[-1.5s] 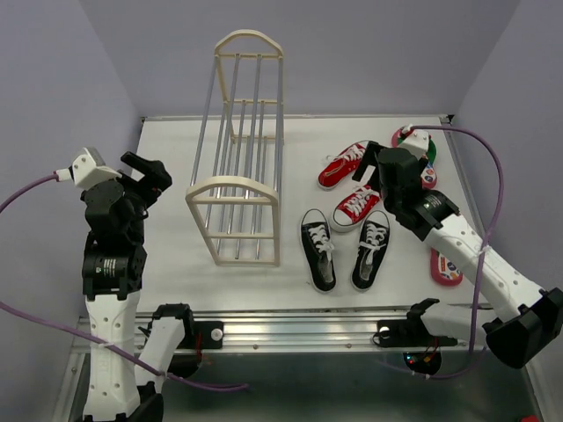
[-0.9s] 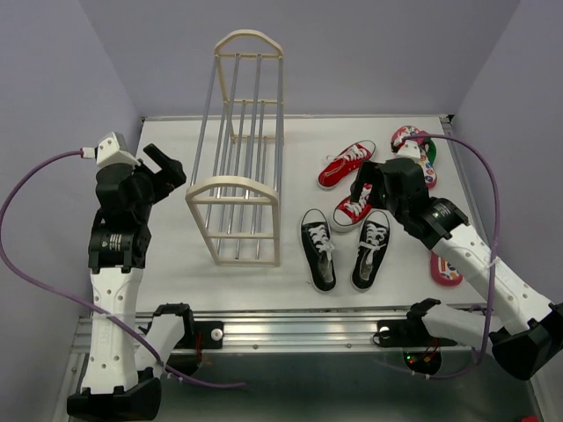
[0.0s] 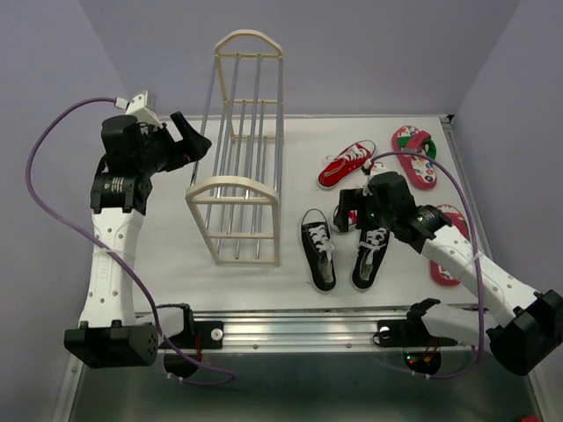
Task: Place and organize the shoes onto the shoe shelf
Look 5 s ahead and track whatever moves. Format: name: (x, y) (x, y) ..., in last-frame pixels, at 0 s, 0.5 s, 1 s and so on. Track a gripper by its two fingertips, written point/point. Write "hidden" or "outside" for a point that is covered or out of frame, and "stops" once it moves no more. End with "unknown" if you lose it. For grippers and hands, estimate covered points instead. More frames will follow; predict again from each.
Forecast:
black sneaker: (318, 251) (318, 251) (318, 251) (318, 251) (318, 251) (316, 236) (303, 214) (283, 220) (266, 221) (258, 221) (251, 221)
robot's left gripper: (182, 150)/(210, 140) (196, 151)/(208, 148) (202, 152)/(207, 150) (198, 154)/(203, 151) (200, 153)/(204, 150) stops
robot's right gripper: (334, 219)/(362, 215) (330, 226)/(357, 222) (322, 246)/(349, 240) (327, 262)/(351, 257) (328, 271)/(338, 269) (340, 255)/(340, 255) (325, 225)/(325, 225) (307, 224)/(307, 224) (288, 222)/(288, 222) (278, 224)/(278, 224) (272, 217)/(273, 215)

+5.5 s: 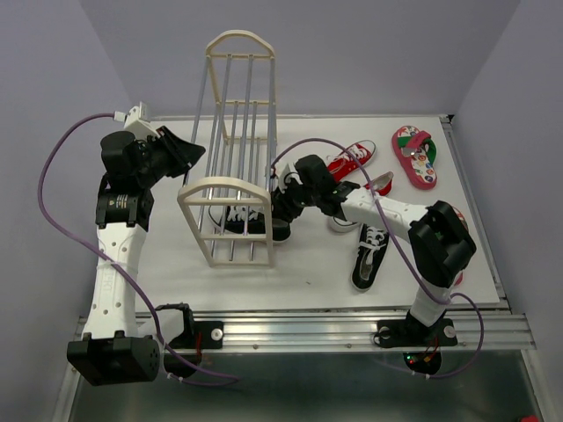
black sneaker: (371, 251) (371, 251) (371, 251) (371, 251) (371, 251) (373, 249) (374, 223) (355, 190) (327, 185) (304, 185) (284, 187)
robot's right gripper: (268, 215)/(274, 204) (279, 198)/(304, 182) (349, 223)/(382, 229) (369, 267)/(401, 278) (363, 270)/(384, 277) (373, 272)/(373, 272) (385, 247)/(385, 247) (392, 208)/(392, 208) (358, 195)/(358, 195) (331, 188)/(331, 188) (307, 184)/(307, 184)

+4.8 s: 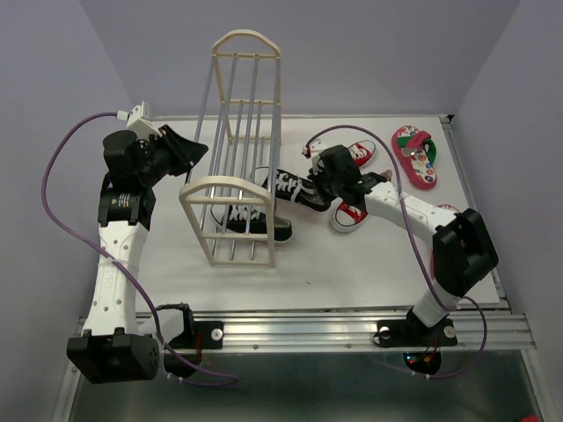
black sneaker: (291, 188) (273, 184) (263, 179) (257, 181) (258, 186) stops
robot's right gripper: (316, 189)/(316, 189) (298, 185)/(298, 185) (287, 177)/(287, 177) (280, 177)/(280, 177) (278, 173)/(281, 170) (278, 172)/(291, 163) (293, 149)/(321, 140) (335, 161)/(362, 170) (332, 167)/(353, 174) (335, 170)/(349, 176) (343, 175)/(343, 175)

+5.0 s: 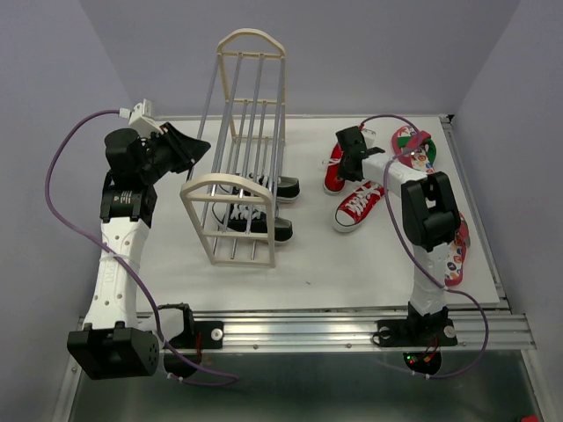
red sneaker: (342, 164) (342, 168) (331, 160) (318, 161) (289, 172) (263, 191) (255, 194) (249, 202) stops
robot's right gripper: (343, 175)/(343, 175) (351, 176)/(351, 176) (351, 153)/(351, 153) (333, 169)/(333, 169) (306, 173)/(306, 173) (280, 188)/(280, 188) (273, 190)/(273, 190) (267, 196)/(267, 195) (262, 199)/(263, 195) (259, 203)/(267, 182) (263, 202)/(280, 179)

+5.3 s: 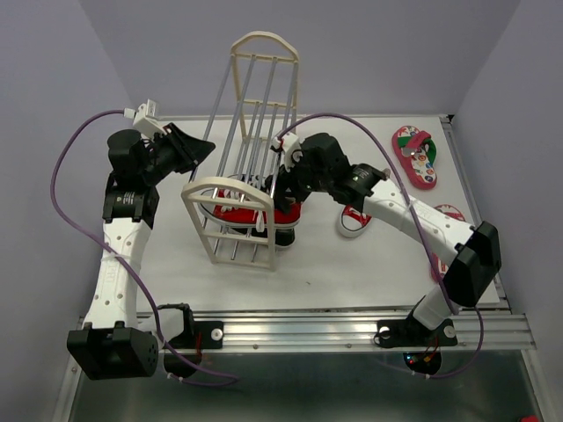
red sneaker: (363, 205) (363, 205) (363, 205) (363, 205) (363, 205) (363, 205) (363, 205) (363, 205) (359, 198) (358, 168) (335, 147)
robot's right gripper: (267, 202)/(285, 179) (270, 200)/(292, 182) (278, 171)/(302, 156) (329, 147)/(359, 144) (369, 165)/(390, 142) (386, 177)/(397, 152) (377, 181)/(388, 159) (376, 183)/(382, 174) (385, 180)/(385, 180) (392, 171)/(392, 171) (367, 142)/(368, 142)

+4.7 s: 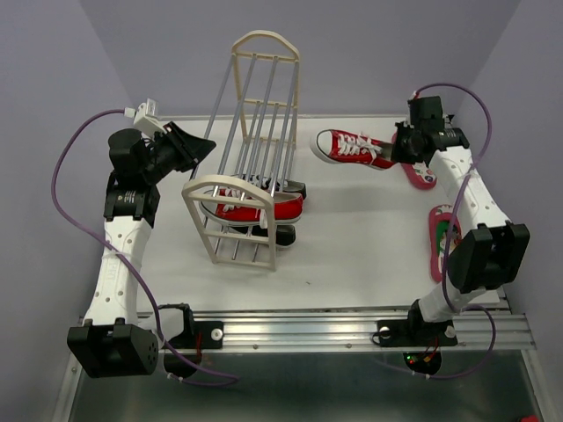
red sneaker: (355, 149) (326, 146) (290, 147) (266, 152) (256, 159) (253, 163) (250, 164) (245, 163) stops
robot's right gripper: (390, 156)/(391, 156) (363, 148)/(363, 148) (332, 150)/(332, 150) (309, 154)/(310, 154) (300, 155)/(303, 155) (292, 155)/(298, 155) (284, 155)/(290, 155) (275, 153)/(293, 155) (276, 136)/(302, 139) (298, 138)/(331, 142) (400, 140)/(433, 139)

